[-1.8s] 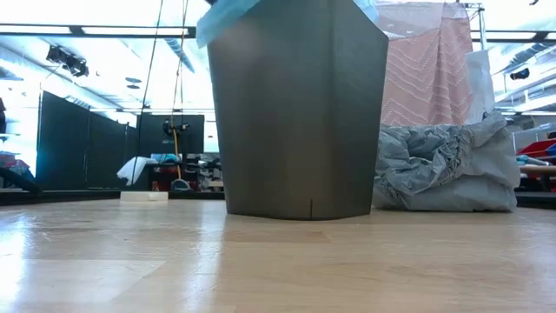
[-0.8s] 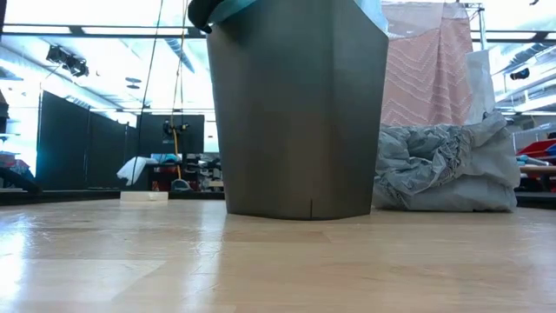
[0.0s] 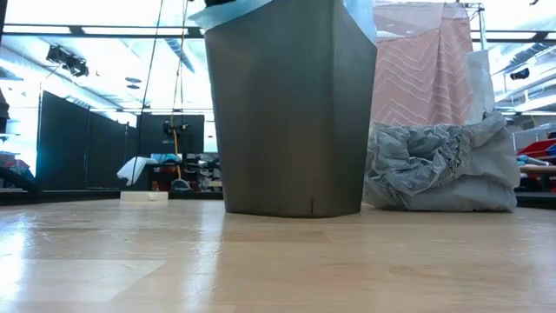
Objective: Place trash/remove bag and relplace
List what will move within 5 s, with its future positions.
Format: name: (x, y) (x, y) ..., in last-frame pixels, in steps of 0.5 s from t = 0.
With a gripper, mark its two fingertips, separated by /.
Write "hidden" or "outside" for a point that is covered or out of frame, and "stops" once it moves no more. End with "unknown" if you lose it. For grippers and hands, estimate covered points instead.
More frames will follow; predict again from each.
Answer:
robot's left gripper: (255, 46)/(252, 45) (240, 43)/(235, 43) (227, 38)/(224, 39) outside (229, 24)/(222, 20) (260, 32)/(256, 29) (275, 58)/(272, 55) (258, 25)/(254, 20) (282, 10)/(281, 5) (299, 60)/(298, 58) (295, 79)/(295, 74)

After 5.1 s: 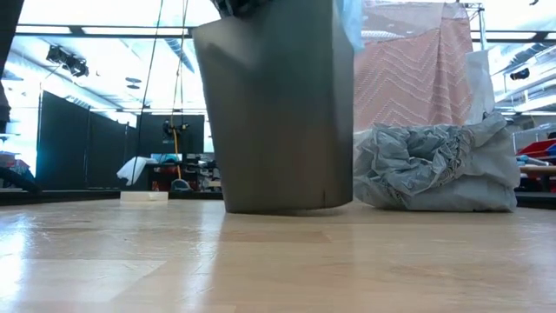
white trash bag with blue edge: (287, 43) (295, 45) (296, 47) (296, 47) (297, 46) (298, 46) (298, 45) (298, 45) (296, 43) (294, 42) (290, 45)
robot's left gripper: (287, 84)/(287, 79) (259, 72)/(259, 70) (243, 47)/(242, 44) (241, 16)/(240, 14) outside (211, 16)/(211, 16) outside outside outside outside outside

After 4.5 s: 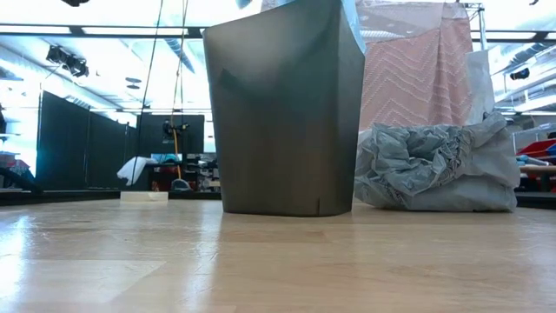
dark gray trash bin: (286, 106) (286, 106) (286, 106) (286, 106) (286, 106) (286, 106) (286, 106) (289, 105) (295, 104) (300, 103) (301, 102)
white trash bag with blue edge: (294, 42) (290, 45) (286, 48) (284, 52) (287, 58) (288, 62) (289, 66) (292, 67) (297, 66) (301, 66) (301, 63)
robot's left gripper: outside outside outside (201, 8)/(201, 9) (201, 26)/(201, 27) (201, 38)/(201, 38) (200, 42)/(200, 42) (202, 53)/(202, 53) (215, 41)/(215, 41) (216, 59)/(216, 59) (219, 56)/(219, 56)
robot's right gripper: outside outside outside (348, 29)/(348, 29) (364, 45)/(364, 45) (369, 48)/(369, 48) (375, 70)/(375, 70) (375, 71)/(375, 71) (373, 72)/(373, 72) (373, 72)/(373, 72) (367, 56)/(373, 56)

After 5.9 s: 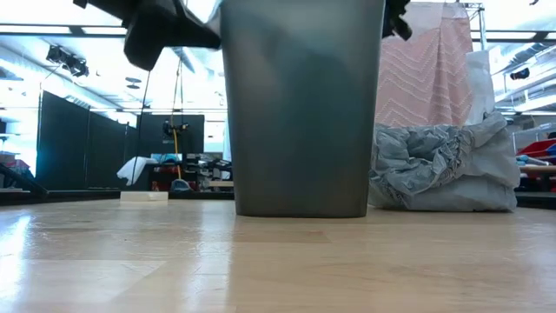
robot's left gripper: (218, 44)/(218, 44) (214, 47)/(214, 48) (213, 55)/(213, 56) (213, 56)/(213, 56) (213, 55)/(213, 55) (211, 23)/(211, 24) outside outside outside outside outside
robot's right gripper: (343, 36)/(352, 44) (353, 80)/(362, 86) (350, 108)/(359, 115) (353, 73)/(358, 84) (367, 35)/(370, 48) (362, 31)/(365, 45) stops

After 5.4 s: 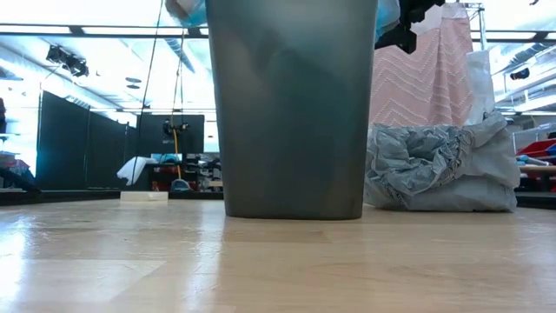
dark gray trash bin: (293, 101) (293, 101) (293, 101) (293, 101) (300, 100) (308, 99) (315, 97) stops
white trash bag with blue edge: (292, 52) (291, 56) (291, 59) (290, 63) (295, 60) (299, 57) (303, 55) (303, 55) (303, 55) (302, 53) (301, 51)
robot's left gripper: (266, 24)/(269, 20) (269, 32)/(269, 32) (258, 45)/(258, 45) (251, 67)/(251, 67) (247, 74)/(247, 74) (246, 74)/(246, 74) (247, 74)/(247, 74) (246, 74)/(247, 74) (247, 74)/(247, 74) (247, 70)/(247, 70) (246, 60)/(246, 59)
robot's right gripper: (358, 30)/(362, 46) (358, 31)/(362, 47) (358, 41)/(364, 53) (369, 74)/(376, 84) (370, 86)/(374, 98) (396, 75)/(398, 87) (400, 19)/(399, 37) outside outside outside outside

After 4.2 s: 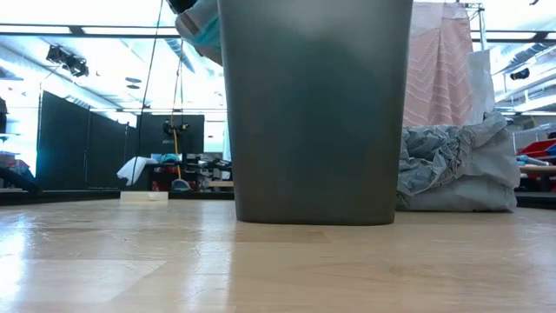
dark gray trash bin: (315, 97) (315, 97) (318, 97) (326, 97) (331, 97) (336, 97) (343, 98) stops
white trash bag with blue edge: (303, 55) (301, 52) (301, 50) (310, 48) (316, 48) (323, 49) (331, 52) (332, 56) (331, 56) (337, 56) (344, 57)
robot's left gripper: (247, 74)/(247, 74) (246, 67)/(246, 67) (245, 57)/(245, 56) (247, 49)/(247, 49) (250, 42)/(250, 42) (254, 35)/(254, 35) (258, 67)/(258, 66) (258, 68)/(258, 68) (257, 69)/(258, 69) (260, 65)/(260, 65) (261, 64)/(262, 64)
robot's right gripper: outside outside outside outside outside outside (432, 6)/(432, 6) (427, 42)/(427, 42) (432, 8)/(422, 12) outside outside/(462, 2)

